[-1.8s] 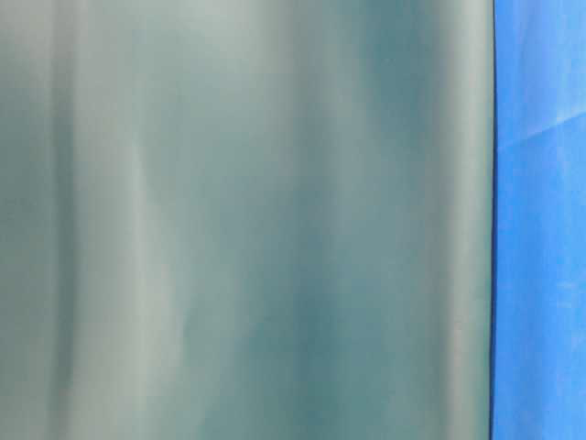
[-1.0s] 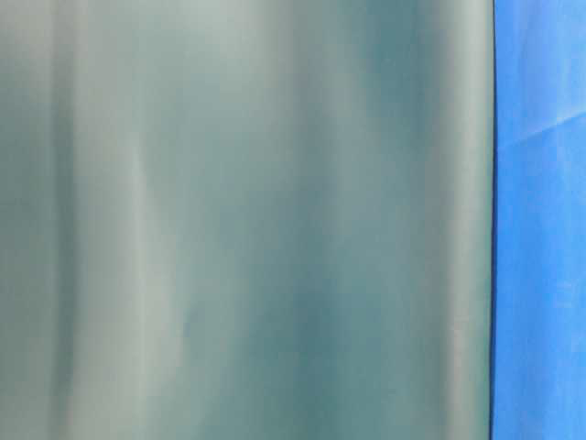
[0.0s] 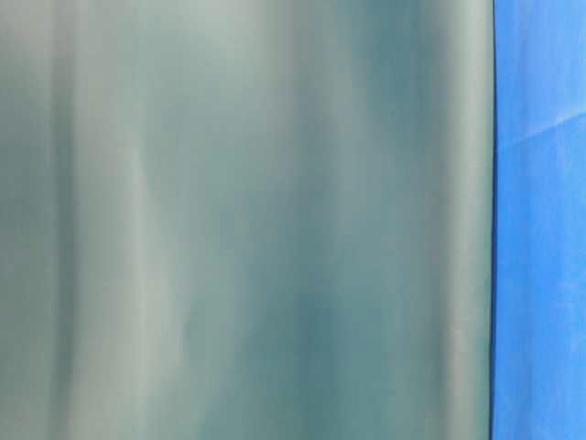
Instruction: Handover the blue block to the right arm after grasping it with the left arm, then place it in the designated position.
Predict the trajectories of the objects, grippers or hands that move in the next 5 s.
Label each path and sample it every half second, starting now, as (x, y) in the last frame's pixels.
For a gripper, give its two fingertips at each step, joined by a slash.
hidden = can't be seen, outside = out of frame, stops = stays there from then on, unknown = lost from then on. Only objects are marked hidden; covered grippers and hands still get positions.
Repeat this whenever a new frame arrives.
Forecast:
left gripper: outside (196, 297)/(219, 286) (201, 235)/(224, 235) (274, 186)/(290, 195) (365, 203)/(372, 212) (396, 219)/(399, 226) (396, 219)/(398, 226) (396, 219)/(398, 226) (438, 219)/(432, 222) outside outside

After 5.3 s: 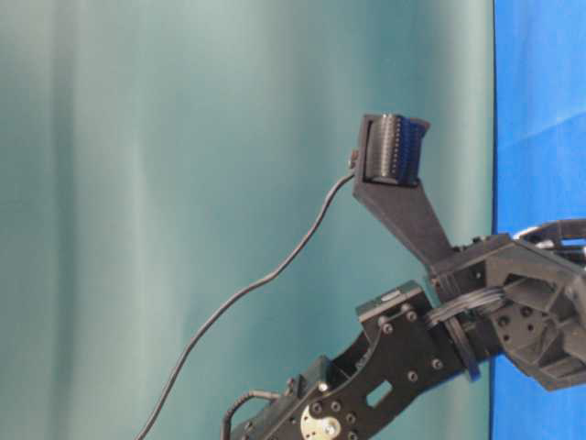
blue block: hidden hidden hidden (456, 242) (324, 264) (286, 273) (248, 281) (225, 296) (206, 313) (194, 332) (187, 353)
left gripper: outside outside outside (502, 236)/(491, 239) (364, 255)/(360, 258) (324, 263)/(326, 266) (284, 272)/(292, 273) (256, 284)/(268, 282) (232, 296)/(248, 290) (214, 314)/(234, 304) (200, 336)/(224, 321)

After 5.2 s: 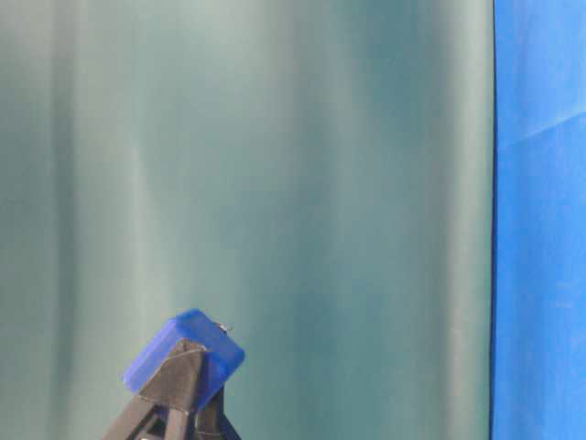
left gripper: (194, 345)/(220, 328) (191, 342)/(217, 326) (188, 340)/(214, 324) (188, 340)/(214, 324) (188, 340)/(214, 324) (188, 340)/(214, 324) (191, 338)/(216, 324) (194, 337)/(217, 324) (197, 335)/(218, 324) stops

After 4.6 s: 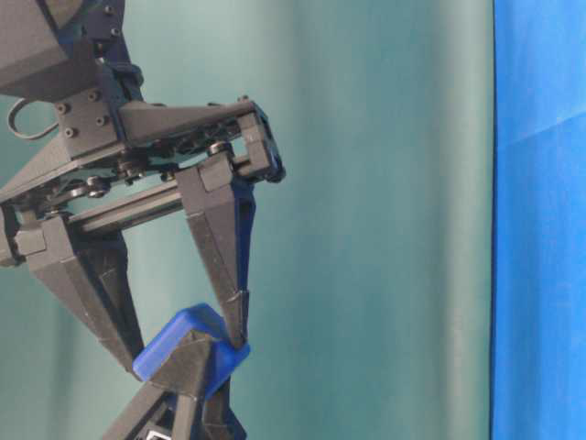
blue block: (191, 353) (188, 353) (211, 358) (203, 258) (198, 182) (203, 156) (229, 146) (262, 129) (266, 126) (266, 126) (272, 123)
left gripper: (203, 335)/(222, 324) (196, 335)/(218, 323) (169, 332)/(205, 314) stops
right gripper: (240, 346)/(140, 376) (236, 346)/(135, 373) (251, 342)/(151, 361) (241, 240)/(151, 265) (234, 162)/(151, 191) (232, 134)/(156, 160) (241, 125)/(185, 141) (260, 115)/(224, 119) (263, 114)/(228, 116) (263, 114)/(228, 116) (268, 110)/(233, 112)

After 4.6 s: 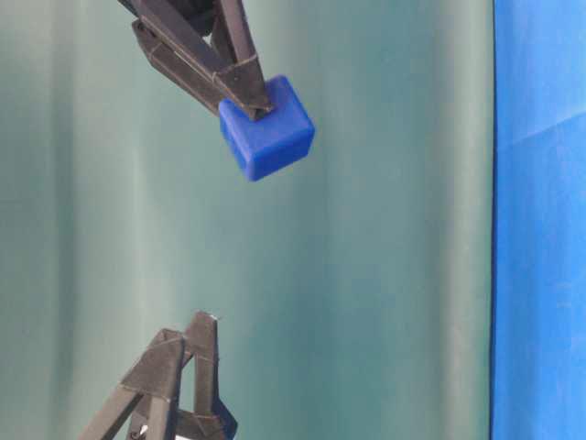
blue block: (266, 126) (273, 122) (280, 118) (331, 73) (344, 64) (391, 88) (512, 169) hidden hidden hidden hidden
right gripper: (263, 115)/(228, 116) (269, 110)/(235, 111) (276, 105)/(241, 106) (327, 59)/(288, 71) (339, 49)/(300, 65) (388, 72)/(345, 89) (514, 137)/(496, 157) outside outside outside outside

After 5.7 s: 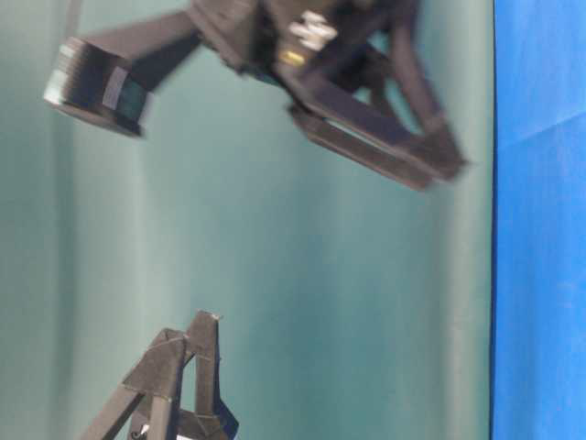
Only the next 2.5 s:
right gripper: (457, 170)/(426, 184) (320, 102)/(310, 125) (256, 71)/(258, 99) (212, 51)/(222, 85) (218, 41)/(226, 79) (220, 41)/(228, 79)

